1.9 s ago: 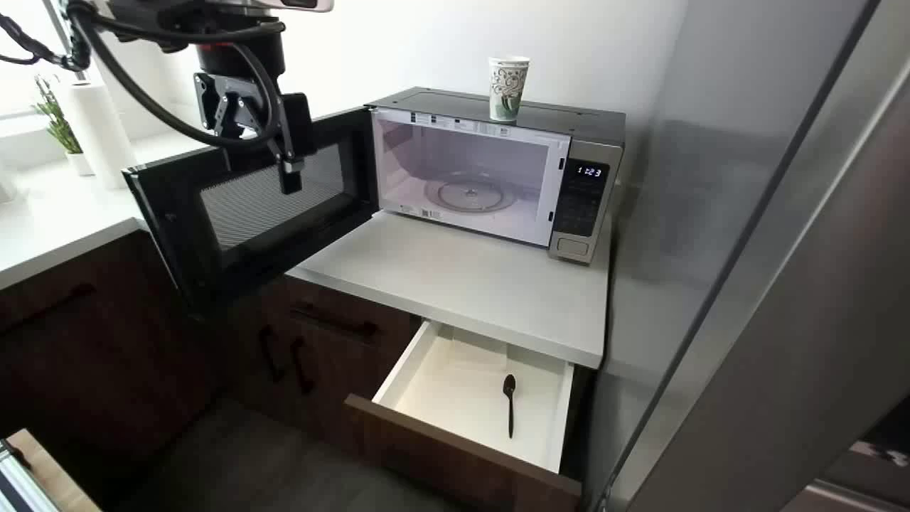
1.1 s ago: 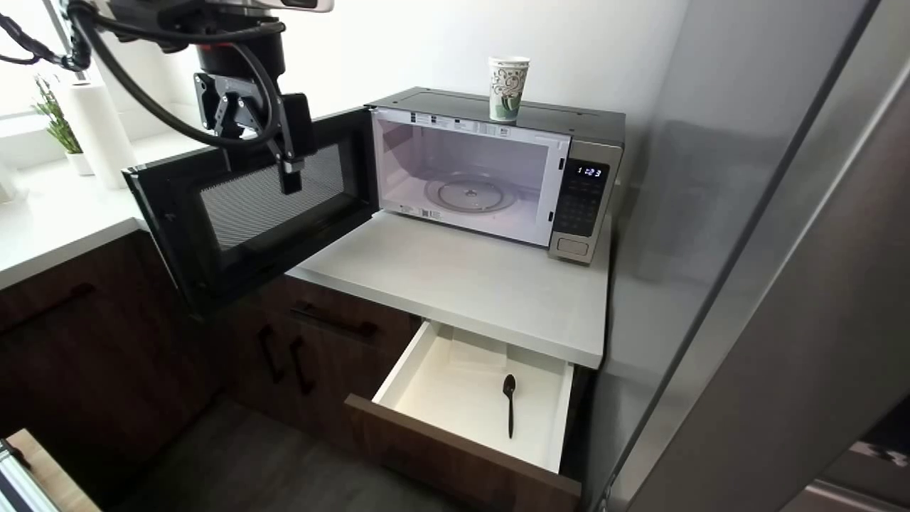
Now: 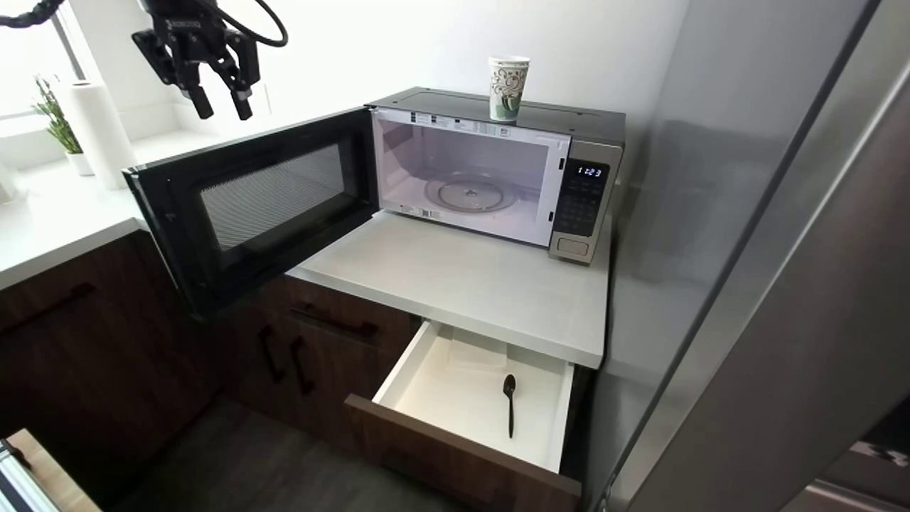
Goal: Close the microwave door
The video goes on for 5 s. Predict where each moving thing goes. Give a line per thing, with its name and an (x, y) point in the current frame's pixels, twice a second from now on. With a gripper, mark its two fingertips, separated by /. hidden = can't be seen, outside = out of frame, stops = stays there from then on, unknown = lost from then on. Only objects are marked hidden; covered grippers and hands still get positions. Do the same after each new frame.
black microwave door: (269, 202) (269, 202) (269, 202) (270, 202) (274, 205) (293, 212) (330, 217) (358, 218) (379, 216) (400, 213) (420, 208)
gripper: (249, 118)/(211, 118) (212, 117)/(209, 117) (206, 130)/(206, 131) (210, 141)/(210, 141) (220, 148)/(219, 148) (252, 154)/(251, 154) (299, 171)/(298, 171) (343, 184)/(342, 184) (373, 194)/(373, 194) (385, 187)/(385, 187) (432, 185)/(432, 185)

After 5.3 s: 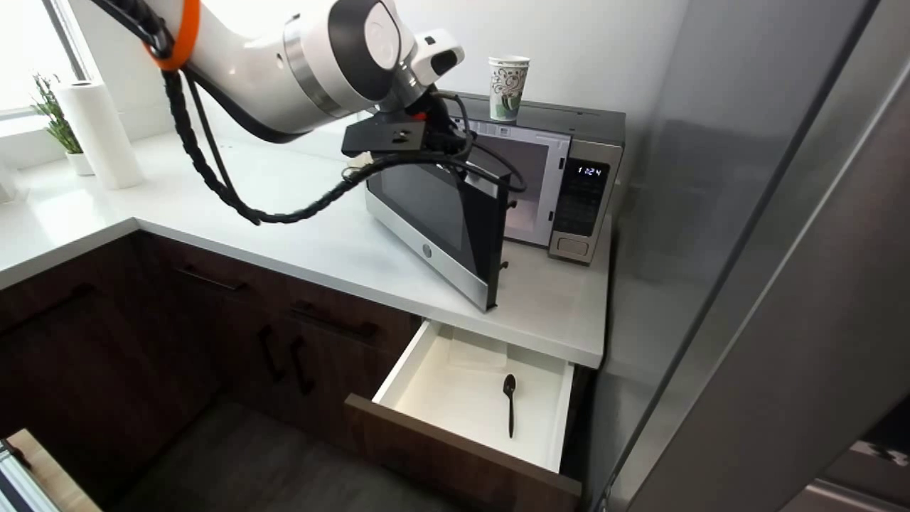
black microwave door: (434, 203) (447, 196) (454, 191) (454, 191) (455, 189) (458, 185) stops
gripper: (464, 178)/(463, 178) (484, 176)/(483, 176) (490, 173)/(490, 173) (506, 172)/(506, 172) (528, 168)/(527, 168) (529, 166)/(528, 166) (529, 163)/(529, 163) (531, 159)/(531, 159) (536, 159)/(535, 159) (536, 160)/(535, 160) (534, 162)/(514, 161)

